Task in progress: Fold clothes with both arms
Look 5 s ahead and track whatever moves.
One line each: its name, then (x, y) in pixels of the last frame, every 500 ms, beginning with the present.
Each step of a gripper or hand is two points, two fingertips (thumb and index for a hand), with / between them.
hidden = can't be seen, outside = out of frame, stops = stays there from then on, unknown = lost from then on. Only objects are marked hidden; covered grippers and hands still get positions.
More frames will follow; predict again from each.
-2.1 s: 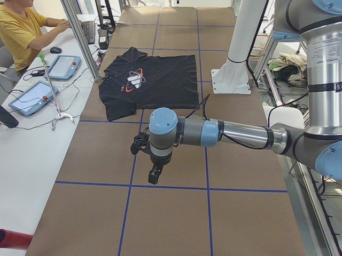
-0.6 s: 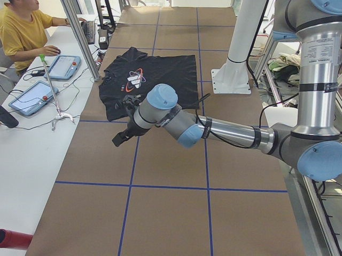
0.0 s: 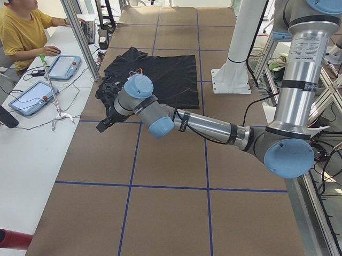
robot's right gripper: (152, 6)/(149, 2) (139, 20)/(137, 16) (131, 39)/(131, 34) (130, 48)/(131, 43) (130, 50)/(131, 46) (131, 51)/(131, 47) (131, 51)/(132, 47) (131, 49)/(131, 49) (128, 46)/(128, 46) (126, 54)/(126, 53) (127, 63)/(127, 62)

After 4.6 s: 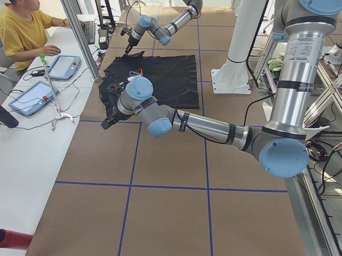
hand on the left: (55, 47)/(61, 50) (55, 47)/(61, 50) (58, 46)/(64, 48) (68, 41)/(75, 43) (72, 39)/(79, 42) stops
hand on the right: (79, 23)/(85, 23) (79, 23)/(85, 23) (79, 23)/(85, 22) (79, 23)/(85, 22) (79, 23)/(85, 22) (79, 23)/(85, 22) (79, 22)/(85, 22) (66, 16)/(69, 14) (50, 9)/(49, 5) (45, 6)/(41, 1) (45, 6)/(41, 1)
robot's left gripper: (106, 127)/(122, 117) (106, 127)/(122, 117) (107, 125)/(122, 116) (106, 116)/(118, 105) (101, 113)/(110, 102) (105, 116)/(110, 105) (107, 120)/(110, 111) (107, 121)/(108, 114) (107, 122)/(109, 115) (108, 118)/(108, 118) (108, 107)/(108, 107)
robot's right gripper: (125, 57)/(126, 56) (127, 64)/(127, 63) (126, 63)/(128, 59) (131, 44)/(133, 38) (143, 25)/(143, 20) (150, 17)/(149, 12) stops

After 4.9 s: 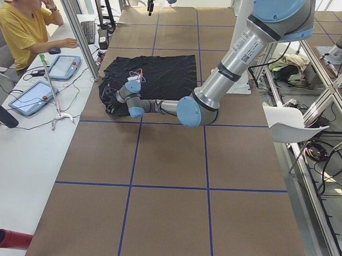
hand on the left: (73, 40)/(79, 43) (73, 40)/(79, 43) (73, 40)/(79, 43) (73, 40)/(79, 43) (73, 40)/(79, 43) (73, 40)/(79, 43) (25, 11)/(29, 7) (14, 6)/(17, 2) (19, 13)/(22, 9) (34, 26)/(39, 26) (50, 40)/(55, 42)
hand on the right: (45, 6)/(41, 1) (45, 6)/(41, 1) (44, 6)/(41, 1) (45, 5)/(42, 1) (46, 5)/(44, 0) (47, 4)/(46, 0) (48, 7)/(50, 3) (56, 12)/(59, 9) (64, 16)/(69, 14) (71, 19)/(76, 17) (77, 21)/(84, 19)
robot's left gripper: (107, 110)/(107, 110) (112, 94)/(112, 94) (120, 83)/(120, 83) (120, 85)/(120, 85) (120, 85)/(122, 79) (131, 84)/(137, 74) (153, 86)/(159, 76) (176, 98)/(180, 87) (187, 104)/(190, 93) (193, 107)/(194, 97) (196, 110)/(197, 101)
robot's right gripper: (150, 17)/(148, 12) (150, 16)/(148, 12) (150, 16)/(148, 12) (150, 17)/(148, 12) (149, 16)/(148, 12) (152, 19)/(151, 15) (165, 29)/(165, 25) (179, 37)/(178, 33) (185, 43)/(185, 39) stops

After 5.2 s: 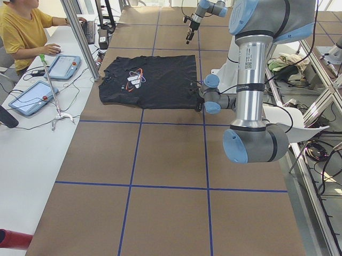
black printed T-shirt: (150, 82) (150, 82) (150, 82) (150, 82) (150, 82) (150, 82) (150, 82) (150, 82) (152, 81) (157, 78) (163, 78)
robot's left gripper: (196, 110)/(197, 102) (197, 108)/(198, 105) (198, 106)/(198, 106) (198, 105)/(198, 105) (197, 105)/(197, 105) (197, 104)/(197, 104) (197, 104)/(197, 104) (197, 104)/(197, 104) (197, 102)/(197, 102) (202, 87)/(203, 87) (220, 74)/(220, 74)
robot's right gripper: (187, 44)/(186, 40) (187, 44)/(186, 40) (187, 44)/(187, 40) (187, 46)/(187, 42) (191, 52)/(191, 48) (191, 57)/(192, 54) (192, 58)/(192, 56) (193, 58)/(193, 56) (193, 56)/(193, 56) (197, 45)/(197, 45) (215, 39)/(215, 39)

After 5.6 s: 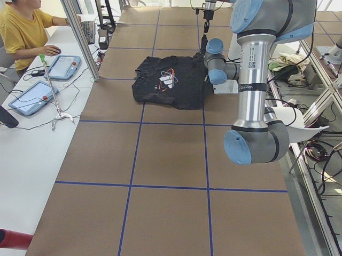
black printed T-shirt: (171, 79) (166, 79) (162, 79) (159, 79) (157, 79) (155, 81) stops
hand on the right: (77, 21)/(82, 20) (78, 20)/(84, 18) (78, 20)/(84, 18) (78, 20)/(84, 18) (72, 18)/(77, 15) (55, 12)/(56, 9) (39, 7)/(36, 3) (36, 6)/(33, 2) (37, 5)/(34, 1) (49, 3)/(52, 1) (63, 15)/(68, 13)
robot's left gripper: (205, 80)/(205, 80) (175, 83)/(175, 83) (160, 80)/(160, 79) (143, 81)/(143, 81) (129, 89)/(130, 89) (126, 99)/(126, 99) (126, 100)/(126, 100) (128, 99)/(134, 92) (143, 101)/(151, 91) (163, 109)/(169, 99) (169, 112)/(174, 101)
robot's right gripper: (203, 39)/(203, 39) (179, 43)/(179, 43) (167, 39)/(167, 39) (157, 38)/(157, 38) (150, 45)/(150, 45) (149, 50)/(149, 50) (149, 50)/(149, 50) (147, 47)/(149, 44) (151, 42)/(153, 37) stops

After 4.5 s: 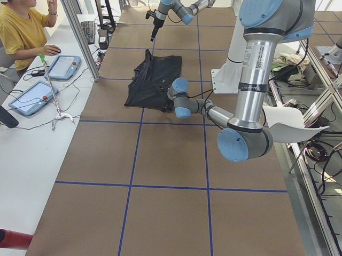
black printed T-shirt: (154, 82) (154, 82) (154, 82) (154, 82) (152, 83) (146, 86) (140, 89) stops
hand on the right: (49, 2)/(51, 0) (62, 15)/(67, 12) (69, 17)/(74, 15) (74, 19)/(79, 17) (77, 20)/(83, 18) (78, 20)/(84, 19) (79, 21)/(85, 19) (79, 21)/(85, 19) (69, 17)/(73, 15) (46, 9)/(45, 6) (34, 5)/(30, 1)
robot's left gripper: (162, 109)/(168, 99) (169, 112)/(174, 101) (169, 111)/(174, 103) (171, 107)/(171, 107) (164, 110)/(164, 110) (132, 115)/(133, 115) (110, 111)/(110, 110) (105, 114)/(112, 108) (109, 119)/(119, 110) (111, 123)/(120, 114) (111, 125)/(121, 116)
robot's right gripper: (152, 42)/(154, 36) (152, 42)/(154, 36) (152, 42)/(154, 37) (152, 42)/(154, 37) (152, 42)/(154, 37) (152, 42)/(154, 37) (153, 43)/(154, 38) (153, 49)/(155, 44) (151, 61)/(155, 56) (151, 70)/(155, 66) (154, 73)/(157, 70)

